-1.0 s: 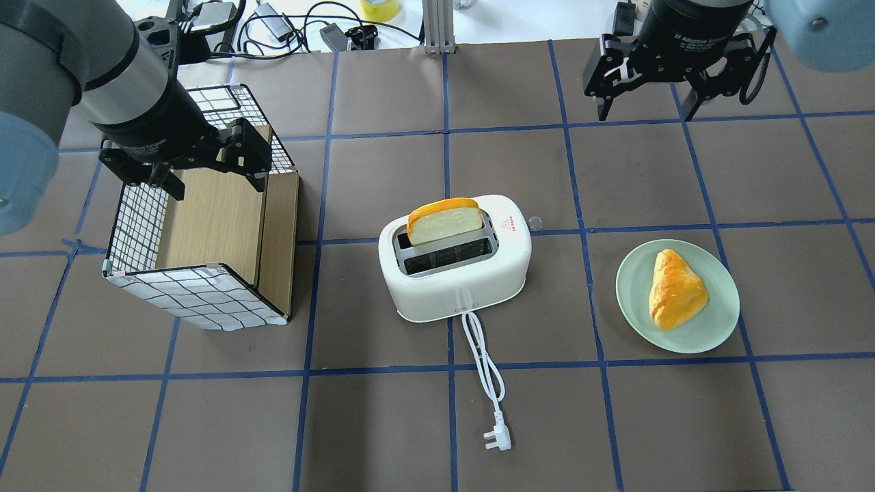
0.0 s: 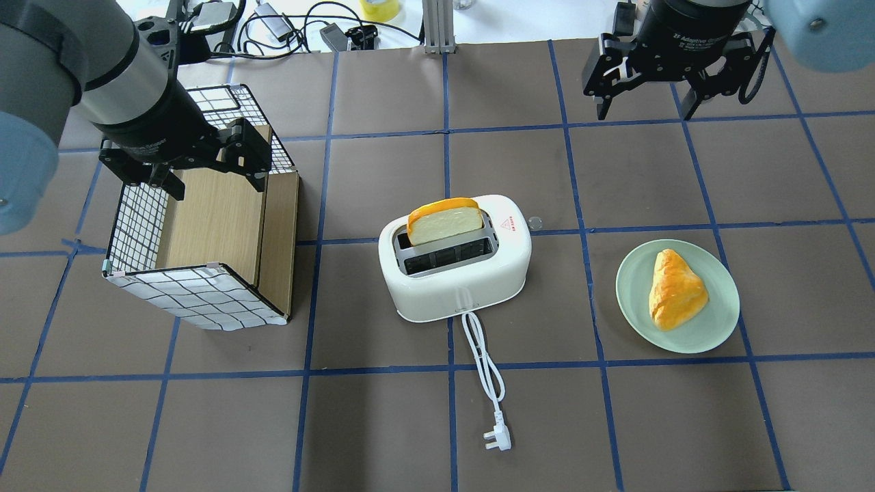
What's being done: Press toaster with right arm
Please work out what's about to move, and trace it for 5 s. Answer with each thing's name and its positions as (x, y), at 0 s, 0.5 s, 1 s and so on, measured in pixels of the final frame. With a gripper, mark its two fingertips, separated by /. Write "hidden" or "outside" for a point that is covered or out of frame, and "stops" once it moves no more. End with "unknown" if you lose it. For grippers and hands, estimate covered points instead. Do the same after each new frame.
robot's right gripper: (605, 117)/(681, 117) (605, 117)/(681, 117) (603, 117)/(675, 118) (594, 130)/(607, 132) (570, 161)/(570, 161) (549, 186)/(550, 186) (539, 206)/(539, 206) (536, 215)/(536, 215) (534, 221)/(534, 221) (534, 225)/(534, 225) (549, 202)/(550, 202)

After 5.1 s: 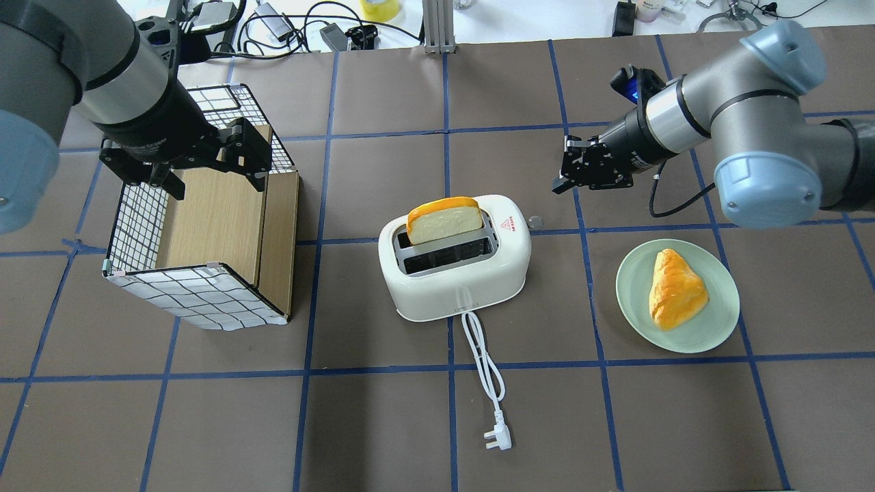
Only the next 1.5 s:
robot's right gripper: (557, 190)/(557, 190) (606, 157)/(606, 157) (648, 127)/(648, 127) (641, 116)/(682, 116)

